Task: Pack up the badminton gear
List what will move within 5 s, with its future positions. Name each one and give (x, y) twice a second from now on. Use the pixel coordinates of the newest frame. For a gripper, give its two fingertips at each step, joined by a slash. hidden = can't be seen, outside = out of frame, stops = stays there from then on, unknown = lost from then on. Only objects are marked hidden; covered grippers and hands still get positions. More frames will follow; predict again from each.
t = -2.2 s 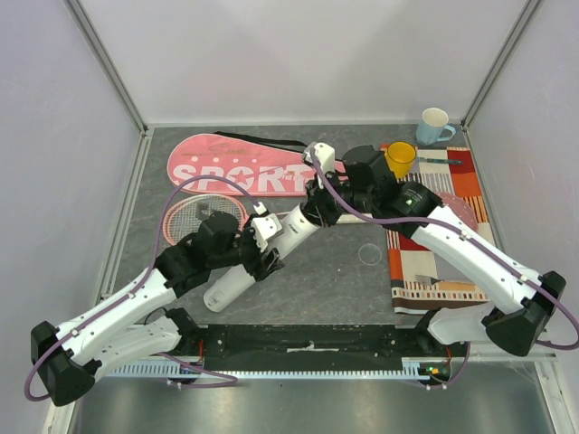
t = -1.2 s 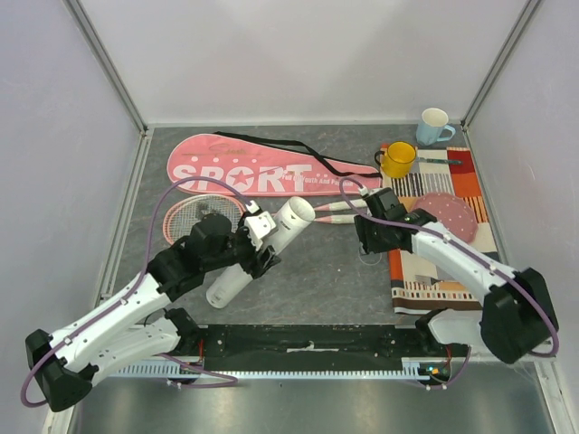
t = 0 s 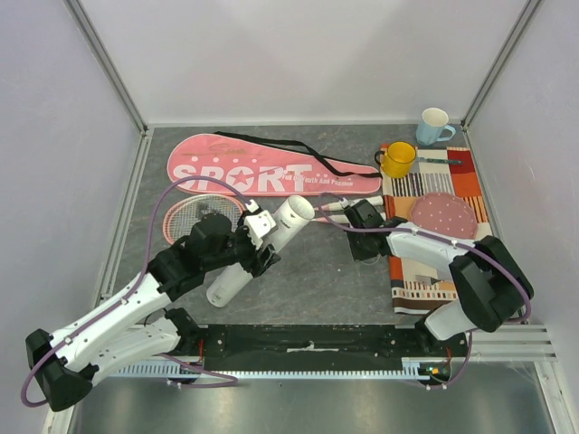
clear round tube lid: (368, 253) (350, 208) (332, 207) (313, 208) (312, 211) (309, 210) (310, 210) (311, 212) stops
robot's right gripper: (358, 256)/(358, 256) (344, 214)/(344, 214) (326, 197)/(326, 197) (315, 209)/(315, 209) (310, 216)/(310, 216) (307, 212)/(307, 212) (305, 214)/(305, 214) (306, 215)/(306, 215) (304, 220)/(304, 220) (303, 223)/(304, 222) (304, 216)/(306, 214)

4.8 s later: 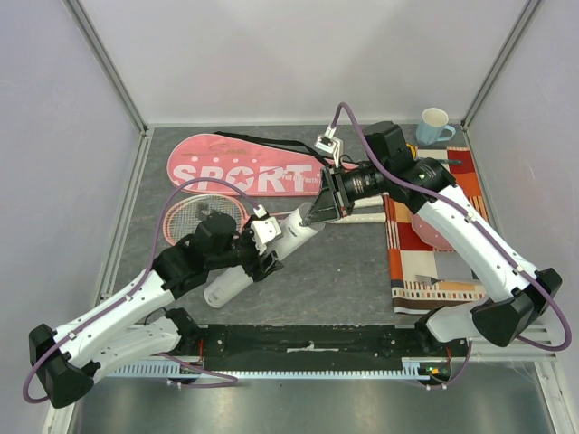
white shuttlecock tube: (264, 255) (264, 255) (263, 254) (261, 252) (258, 251) (250, 238) (242, 235) (231, 235) (227, 239) (222, 239) (222, 239)
clear round tube lid: (312, 216) (312, 216) (313, 219) (313, 228) (312, 236) (308, 256) stops
robot's left gripper: (272, 242)/(283, 264) (273, 242)/(283, 264) (273, 242)/(283, 264) (272, 240)/(283, 262) (266, 234)/(280, 254) (251, 220)/(269, 239) (243, 219)/(262, 238) (231, 218)/(253, 235) (226, 224)/(247, 240) (220, 223)/(242, 238) (221, 223)/(243, 238)
robot's right gripper: (303, 222)/(305, 221) (304, 211)/(307, 209) (306, 204)/(307, 203) (311, 200)/(313, 200) (335, 198)/(345, 196) (339, 241)/(350, 239) (308, 259)/(316, 255) (300, 260)/(308, 255) (297, 263)/(304, 258) (295, 261)/(299, 258) (295, 265)/(298, 263)

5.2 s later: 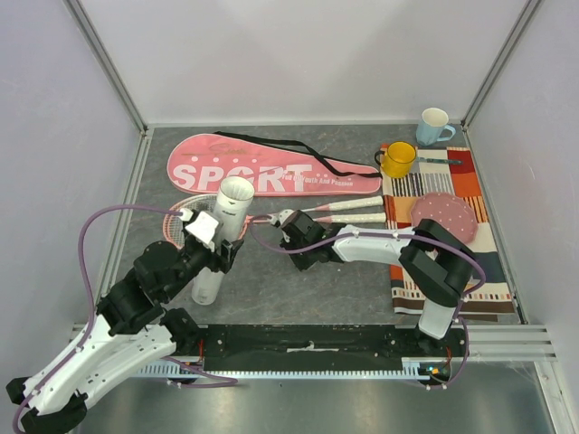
white shuttlecock tube: (222, 239) (225, 240) (255, 254) stops
clear round tube lid: (305, 259) hidden (324, 203) (317, 208) (310, 216) (304, 223) stops
robot's left gripper: (221, 223)/(243, 238) (224, 224)/(246, 239) (263, 239)/(275, 261) stops
robot's right gripper: (297, 263)/(297, 263) (317, 240)/(317, 240) (322, 208)/(322, 208) (320, 221)/(320, 221) (307, 220)/(307, 220) (304, 223)/(304, 223) (304, 225)/(304, 225) stops

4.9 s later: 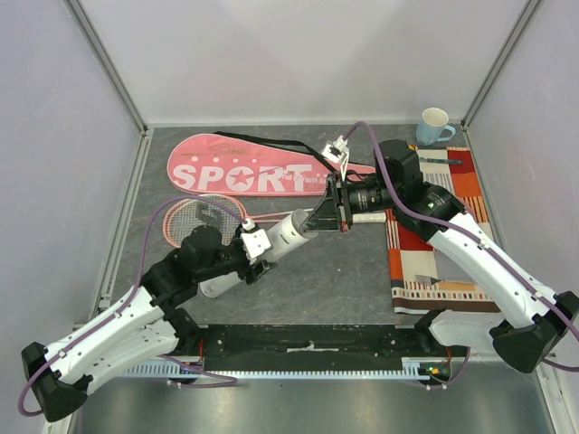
white shuttlecock tube: (258, 253) (257, 254) (257, 254) (256, 255) (256, 255) (258, 253) (258, 253) (255, 253) (254, 248) (273, 261) (292, 275)
clear round tube lid: (305, 223) (304, 223) (304, 224) (304, 225) (305, 225) (304, 224) (304, 224) (303, 222) (299, 210) (328, 238) (357, 266)
robot's left gripper: (266, 239)/(277, 263) (266, 239)/(277, 262) (266, 239)/(277, 262) (266, 240)/(277, 263) (266, 240)/(276, 264) (266, 239)/(276, 263) (266, 239)/(277, 262) (264, 239)/(275, 263) (252, 227)/(268, 246) (230, 212)/(250, 227) (304, 255)/(309, 276)
robot's right gripper: (301, 228)/(301, 228) (298, 229)/(298, 229) (297, 229)/(297, 229) (295, 229)/(296, 228) (295, 226)/(299, 218) (307, 213)/(314, 203) (302, 217)/(302, 217) (295, 222)/(295, 222) (344, 180)/(358, 174) (343, 209)/(357, 203) (371, 197)/(389, 189)

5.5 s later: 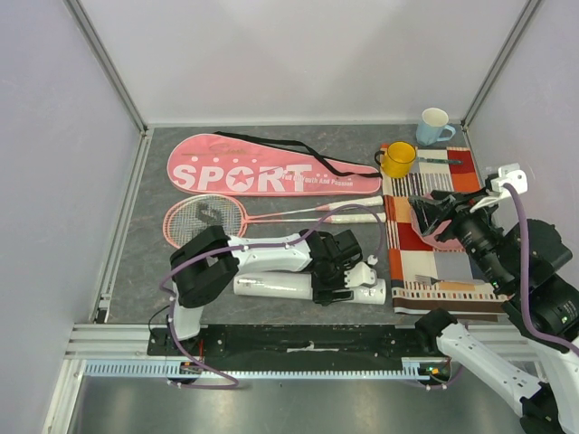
robot's left gripper: (325, 283)/(326, 304) (328, 278)/(330, 306) (327, 271)/(331, 300) (324, 244)/(331, 278) (243, 194)/(270, 204) (256, 195)/(270, 184) (261, 198)/(274, 183) (277, 191)/(287, 170) (289, 193)/(294, 168) (304, 206)/(306, 181) (307, 195)/(306, 177)
robot's right gripper: (409, 194)/(430, 189) (400, 198)/(420, 193) (391, 201)/(410, 196) (375, 200)/(400, 195) (323, 181)/(344, 178) (309, 166)/(327, 159) (326, 167)/(334, 161) (321, 152)/(321, 152) (314, 109)/(314, 109) (311, 95)/(311, 95) (304, 103)/(304, 103)

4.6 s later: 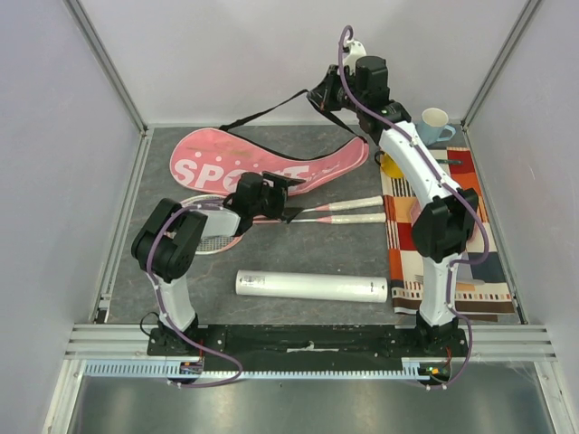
pink racket bag with black strap: (256, 164) (255, 160) (262, 158) (270, 156) (275, 158) (278, 164) (282, 166) (277, 166) (287, 150) (286, 156) (297, 156)
robot's left gripper: (303, 207)/(304, 181) (307, 188)/(307, 176) (307, 167)/(307, 167) (303, 171)/(303, 171) (304, 180)/(304, 180) (304, 184)/(304, 184) (306, 184)/(306, 184) (303, 196)/(303, 183) (262, 211)/(270, 201) (263, 196)/(265, 185) (265, 153)/(269, 132)
robot's right gripper: (308, 95)/(308, 95) (306, 102)/(306, 102) (305, 136)/(315, 135) (386, 127)/(404, 139) (351, 160)/(359, 169) (350, 160)/(360, 168) (346, 181)/(359, 193) (343, 178)/(343, 178) (336, 138)/(336, 138) (323, 149)/(323, 149) (305, 156)/(305, 156)

